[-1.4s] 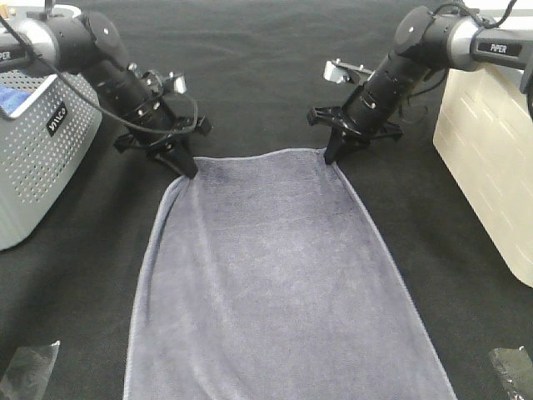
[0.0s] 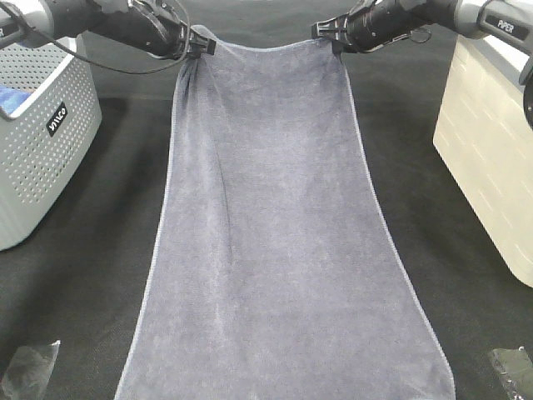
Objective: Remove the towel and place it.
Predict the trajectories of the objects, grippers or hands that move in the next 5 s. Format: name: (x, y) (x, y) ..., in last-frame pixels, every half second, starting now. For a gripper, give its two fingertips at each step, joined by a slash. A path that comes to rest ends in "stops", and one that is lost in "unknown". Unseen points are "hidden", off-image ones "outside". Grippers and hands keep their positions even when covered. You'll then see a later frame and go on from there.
grey towel: (277, 248) (277, 254) (277, 261) (277, 264) (277, 267) stops
left gripper: (195, 57)/(200, 56) (193, 73)/(198, 72) (194, 91)/(199, 89) (195, 95)/(200, 94) (195, 98)/(201, 97) (196, 100)/(202, 99) (196, 101)/(203, 100) (195, 103)/(205, 102) (196, 107)/(208, 107) outside outside
right gripper: (333, 52)/(337, 54) (332, 67)/(336, 70) (330, 82)/(334, 85) (327, 82)/(331, 85) (324, 80)/(328, 83) (322, 77)/(325, 81) (329, 76)/(334, 81) (327, 89)/(335, 94) (326, 97)/(334, 98) outside outside

